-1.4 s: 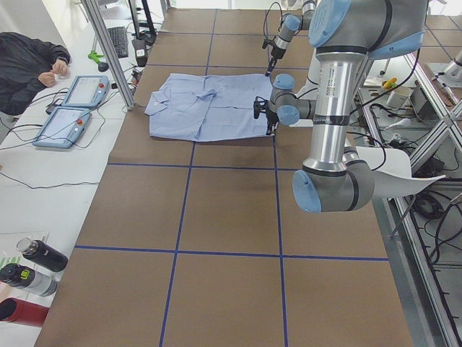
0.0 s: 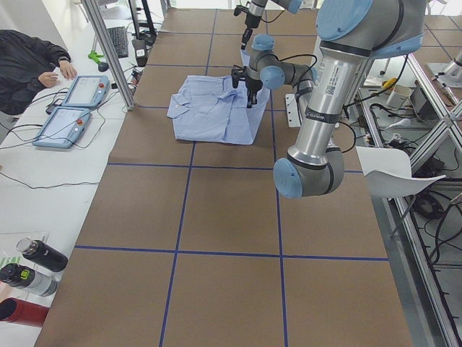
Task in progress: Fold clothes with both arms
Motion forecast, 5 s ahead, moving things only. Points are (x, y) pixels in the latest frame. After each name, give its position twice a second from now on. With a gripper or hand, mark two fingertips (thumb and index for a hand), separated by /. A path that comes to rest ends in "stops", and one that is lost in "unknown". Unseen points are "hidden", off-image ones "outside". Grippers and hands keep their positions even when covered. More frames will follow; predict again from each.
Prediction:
light blue shirt: (219, 110) (214, 111) (209, 113) (206, 111) stops
hand on the right: (64, 73)/(69, 78) (68, 69)/(75, 71) (73, 65)/(80, 64) (77, 62)/(85, 60) (78, 62)/(86, 60) (75, 65)/(82, 65) (71, 66)/(78, 69) (70, 65)/(76, 67) (69, 64)/(75, 65) stops
robot's left gripper: (249, 108)/(249, 108) (220, 105)/(220, 105) (200, 105)/(200, 105) (186, 128)/(186, 128) (182, 133)/(182, 133) (181, 130)/(184, 123) (203, 134)/(208, 119) (222, 143)/(226, 128) (226, 143)/(229, 133) stops
robot's right gripper: (243, 50)/(243, 50) (217, 47)/(217, 47) (205, 47)/(206, 47) (198, 63)/(198, 63) (196, 69)/(197, 68) (194, 67)/(196, 64) (193, 61)/(196, 54) stops

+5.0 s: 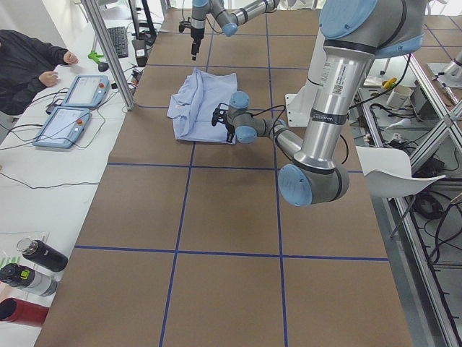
light blue shirt: (204, 108) (202, 111) (200, 115) (198, 118) (194, 121) stops
hand on the right: (69, 62)/(75, 63) (69, 64)/(74, 66) (68, 66)/(73, 69) (68, 68)/(72, 71) (67, 68)/(71, 72) (60, 68)/(65, 72) (56, 70)/(61, 73) stops
robot's left gripper: (229, 143)/(231, 135) (230, 141)/(230, 141) (215, 152)/(215, 152) (174, 157)/(174, 156) (151, 149)/(151, 148) (156, 149)/(161, 138) (160, 153)/(166, 139) (162, 157)/(168, 143) stops
robot's right gripper: (195, 61)/(197, 54) (195, 61)/(197, 54) (195, 61)/(197, 54) (195, 61)/(197, 54) (195, 61)/(198, 55) (201, 75)/(205, 68) (211, 85)/(218, 79) (217, 88)/(224, 83) (221, 92)/(227, 88) stops

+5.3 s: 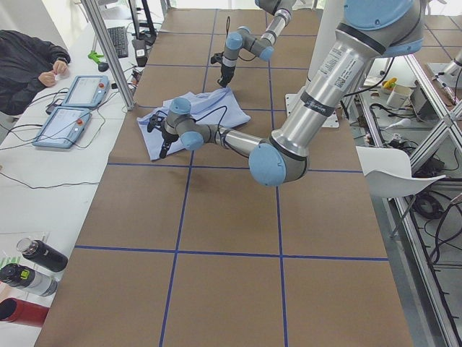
light blue shirt: (192, 121) (192, 121) (192, 121) (192, 121) (192, 121) (192, 121) (192, 121) (194, 121) (198, 119) (203, 118) (207, 116)
robot's left gripper: (162, 157)/(168, 144) (163, 156)/(169, 142) (163, 155)/(169, 142) (163, 156)/(169, 142) (163, 157)/(169, 144) (163, 158)/(169, 144) (163, 157)/(169, 144) (164, 156)/(170, 142) (177, 146)/(182, 131) (219, 132)/(220, 116) (246, 133)/(245, 116)
robot's right gripper: (224, 90)/(224, 90) (226, 84)/(226, 84) (224, 85)/(225, 85) (219, 89)/(224, 85) (219, 91)/(224, 88) (219, 93)/(224, 89) (221, 93)/(224, 91) (226, 89)/(226, 89) (244, 88)/(244, 88) (250, 89)/(250, 89) (249, 89)/(250, 89)

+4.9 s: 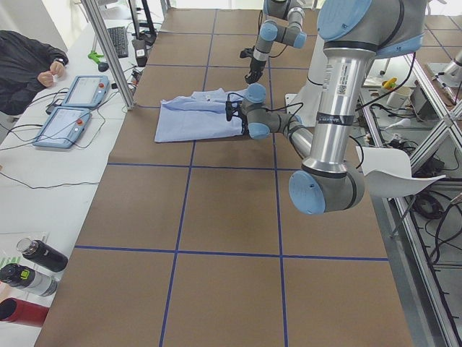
light blue shirt: (206, 116) (207, 116) (208, 116) (208, 116) (208, 115) (209, 115) (211, 113) (216, 110) (221, 107) (222, 105) (215, 105)
robot's left gripper: (242, 132)/(241, 116) (253, 135)/(250, 119) (260, 136)/(257, 120) (261, 136)/(259, 123) (261, 132)/(260, 126) (260, 130)/(260, 128) (261, 124)/(261, 124) (270, 106)/(270, 105) (265, 96)/(265, 95) (229, 95)/(229, 94) (201, 106)/(201, 106)
robot's right gripper: (249, 89)/(250, 89) (249, 89)/(250, 89) (249, 89)/(249, 89) (249, 89)/(249, 88) (249, 88)/(249, 88) (249, 88)/(249, 88) (253, 83)/(254, 83) (268, 69)/(268, 69) (260, 64)/(261, 64) (234, 65)/(234, 65) (211, 76)/(211, 76)

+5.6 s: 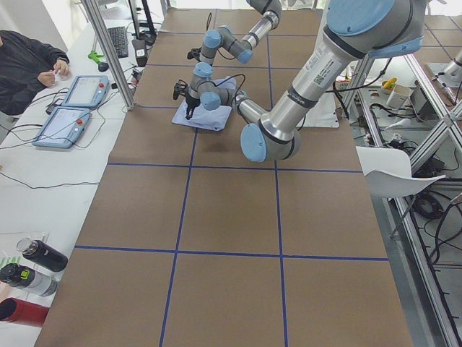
hand on the right: (55, 71)/(61, 74) (54, 71)/(61, 74) (54, 71)/(60, 74) (53, 70)/(59, 73) (53, 70)/(59, 73) (57, 69)/(63, 74) (66, 70)/(72, 74) (75, 71)/(82, 74) (83, 68)/(92, 68) (91, 61)/(102, 56) (89, 61)/(99, 56)
robot's left gripper: (188, 119)/(188, 119) (183, 118)/(185, 111) (186, 120)/(194, 107) (174, 145)/(187, 133) (181, 195)/(195, 178) (196, 227)/(206, 205) (219, 242)/(226, 217) (223, 253)/(229, 228) stops
robot's right gripper: (200, 87)/(200, 86) (194, 79)/(197, 76) (192, 53)/(196, 45) (202, 28)/(202, 20) (224, 13)/(221, 6) (238, 12)/(236, 6) stops

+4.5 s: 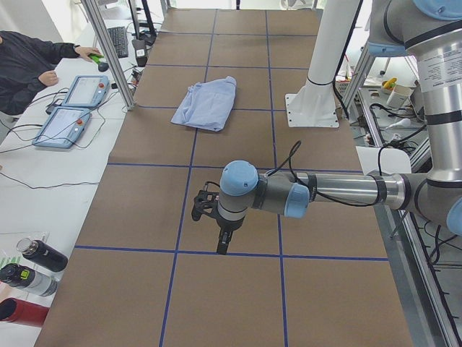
robot's left gripper: (222, 250)/(229, 225) (223, 252)/(230, 227) (224, 252)/(230, 227) (226, 253)/(232, 228) (226, 251)/(232, 226) (226, 251)/(232, 226) (226, 252)/(233, 227) (227, 253)/(233, 228) stops

